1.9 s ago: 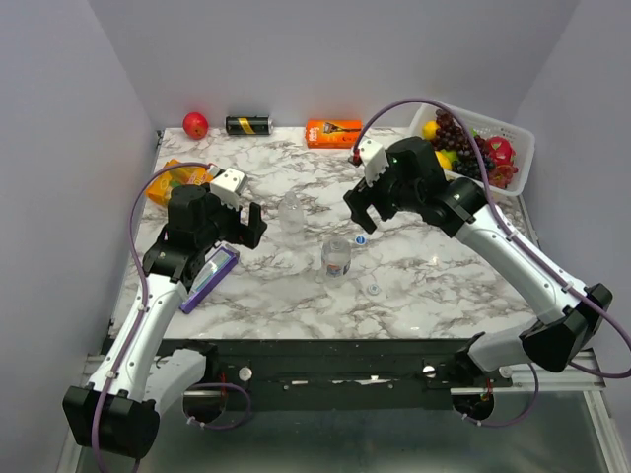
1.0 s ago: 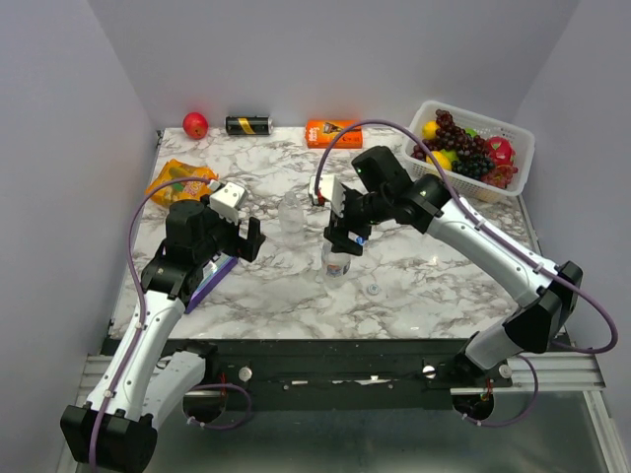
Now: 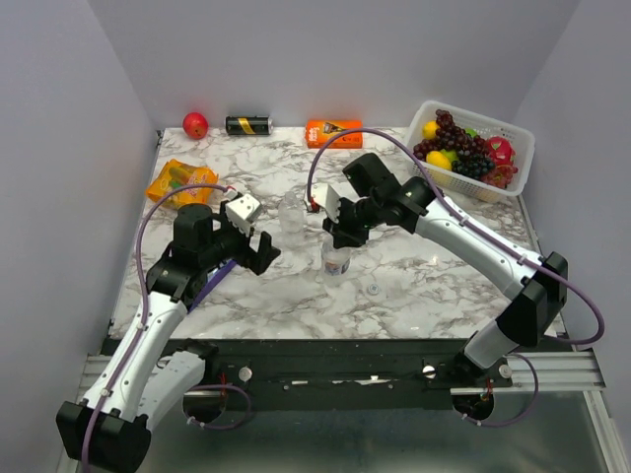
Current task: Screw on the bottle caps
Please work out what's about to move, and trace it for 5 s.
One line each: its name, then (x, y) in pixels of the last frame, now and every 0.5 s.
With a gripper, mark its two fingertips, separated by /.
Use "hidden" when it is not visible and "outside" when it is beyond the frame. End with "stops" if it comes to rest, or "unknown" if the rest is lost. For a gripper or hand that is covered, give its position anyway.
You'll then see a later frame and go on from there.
clear bottle with label: (336, 259) (335, 255) (330, 256) (323, 257) (317, 257) (308, 263) (286, 249) (269, 239) stops
robot's left gripper: (256, 229)/(281, 250) (299, 262)/(311, 294) (312, 255)/(326, 286) (318, 257)/(329, 287) (321, 261)/(329, 286) (299, 265)/(308, 290) (266, 253)/(281, 272) (258, 252)/(274, 270) stops
robot's right gripper: (335, 243)/(336, 237) (340, 240)/(340, 233) (333, 239)/(332, 233) (326, 235)/(326, 229) (325, 237)/(324, 222) (368, 249)/(372, 219) (363, 255)/(360, 235) (361, 251)/(358, 235) stops

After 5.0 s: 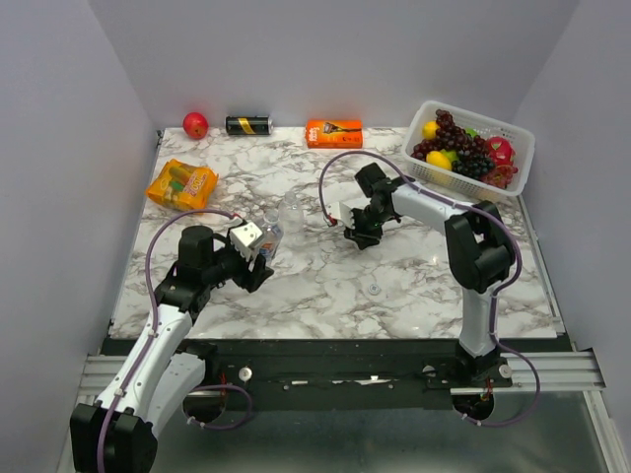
clear bottle with label: (266, 237) (303, 271) (317, 275) (320, 277) (321, 279) (321, 280) (320, 280) (317, 277) (314, 267) (311, 259) (318, 269)
blue bottle cap: hidden (372, 218) (361, 249) hidden hidden hidden hidden hidden (327, 251) (319, 239) (340, 253)
robot's left gripper: (257, 252)/(274, 270) (291, 275)/(298, 299) (310, 275)/(313, 301) (316, 273)/(318, 300) (317, 276)/(320, 303) (316, 277)/(319, 303) (316, 276)/(319, 303) (312, 271)/(318, 297) (307, 262)/(318, 285) (297, 255)/(312, 275) (314, 266)/(323, 290)
robot's right gripper: (360, 248)/(359, 240) (371, 226)/(370, 215) (360, 254)/(356, 242) (350, 265)/(343, 255) (348, 276)/(340, 266) (345, 276)/(337, 266) (341, 275)/(333, 265) (335, 273)/(328, 263) (326, 256)/(324, 244) (312, 242)/(314, 233) (339, 257)/(335, 245)

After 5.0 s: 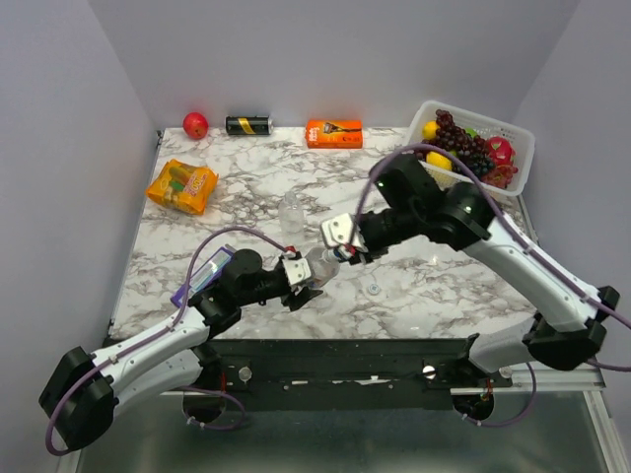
clear bottle with label: (318, 269) (314, 268) (310, 254) (306, 247) (303, 244) (302, 243) (302, 242) (308, 260) (321, 267) stops
blue bottle cap: (340, 253) hidden hidden (366, 259) (366, 259) (366, 259) (366, 259) (366, 259) hidden hidden hidden
robot's left gripper: (314, 266)/(323, 290) (308, 277)/(315, 301) (302, 258)/(315, 280) (296, 252)/(310, 273) (293, 249)/(308, 270) (292, 248)/(307, 269) (292, 248)/(307, 269) (298, 259)/(310, 281) (317, 266)/(320, 291) stops
robot's right gripper: (339, 257)/(335, 245) (365, 248)/(361, 238) (364, 256)/(363, 249) (367, 263)/(366, 244) (386, 304)/(375, 285) (376, 296)/(368, 284) (376, 297)/(370, 287) (375, 274)/(371, 265) (356, 246)/(351, 235) (352, 263)/(346, 253) (347, 267)/(341, 256)

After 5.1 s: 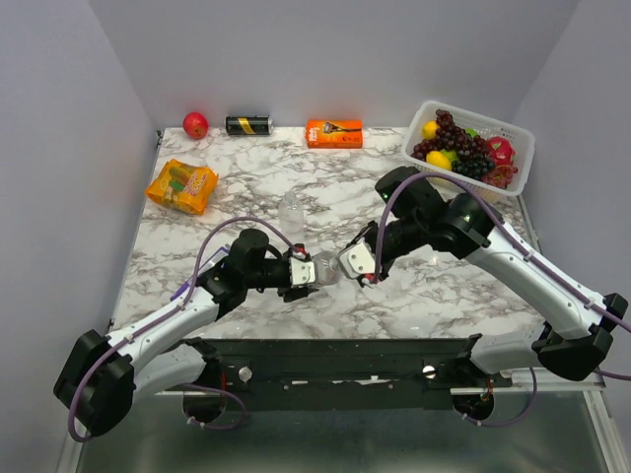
clear bottle with label: (321, 270) (323, 268) (314, 272) (315, 258) (313, 251) (309, 244) (309, 243) (313, 249) (323, 258) (331, 269) (334, 276)
white bottle cap: hidden hidden hidden hidden (329, 242) (322, 238) hidden hidden hidden (347, 262) (351, 272)
robot's left gripper: (317, 263)/(320, 289) (320, 262)/(322, 288) (312, 262)/(318, 287) (313, 251)/(321, 275) (306, 242)/(318, 266) (297, 235)/(311, 256) (288, 237)/(301, 257) (294, 249)/(307, 270) (307, 257)/(318, 280) (315, 268)/(321, 293) (316, 274)/(319, 299)
robot's right gripper: (346, 266)/(339, 256) (343, 269)/(336, 258) (338, 270)/(332, 259) (335, 255)/(330, 244) (326, 247)/(324, 235) (323, 244)/(324, 232) (322, 241)/(327, 234) (325, 244)/(331, 238) (320, 237)/(329, 226) (339, 243)/(339, 214) (370, 281)/(351, 257)

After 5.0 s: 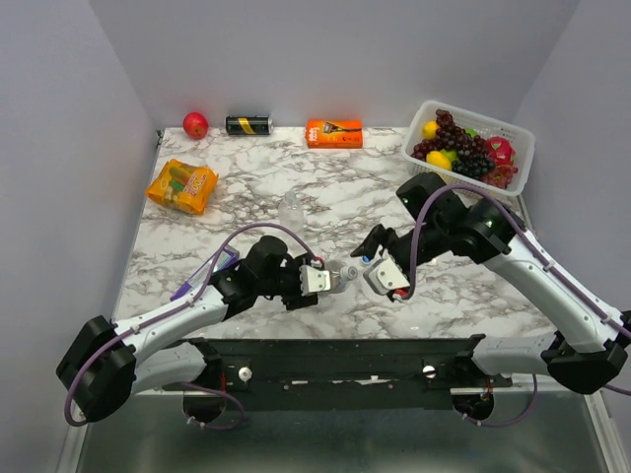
clear bottle with label: (334, 276) (335, 275) (334, 274) (328, 269) (318, 258) (315, 252) (326, 260) (330, 265) (330, 264) (330, 262) (328, 257)
white bottle cap: (351, 272) (353, 272) (351, 271) (344, 263) (333, 246) (327, 237) (341, 251) hidden hidden hidden hidden
robot's left gripper: (316, 274)/(319, 299) (319, 272)/(320, 297) (318, 270)/(320, 295) (315, 269)/(319, 294) (303, 258)/(313, 281) (287, 249)/(301, 269) (303, 255)/(313, 278) (313, 262)/(317, 287) (313, 261)/(317, 286) stops
robot's right gripper: (370, 282)/(351, 257) (364, 285)/(347, 267) (357, 280)/(345, 267) (350, 273)/(343, 264) (332, 249)/(330, 240) (320, 230)/(322, 227) (351, 212)/(351, 192) (356, 270)/(344, 250) (350, 264)/(343, 251) (349, 265)/(341, 251) (343, 261)/(338, 250)

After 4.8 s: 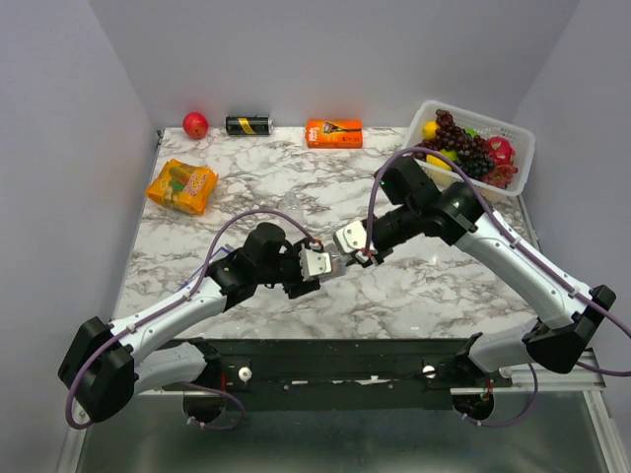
clear bottle with label: (330, 261) (324, 251) (323, 243) (325, 237) (333, 230) (392, 207) (404, 199) (412, 195) stops
robot's left gripper: (316, 260)/(321, 285) (308, 258)/(321, 278) (313, 252)/(327, 270) (319, 250)/(334, 267) (314, 244)/(334, 269) (300, 253)/(321, 278) (296, 251)/(317, 275) (295, 251)/(316, 275) (283, 248)/(305, 272) (236, 234)/(265, 248) (224, 232)/(255, 244)
robot's right gripper: (344, 263)/(339, 252) (329, 235)/(331, 227) (322, 219)/(325, 211) (318, 219)/(322, 210) (331, 208)/(335, 202) (392, 188)/(398, 183) (407, 175)/(413, 171) (404, 180)/(417, 172) (403, 145)/(423, 133) (311, 187)/(325, 168) (287, 193)/(298, 170)

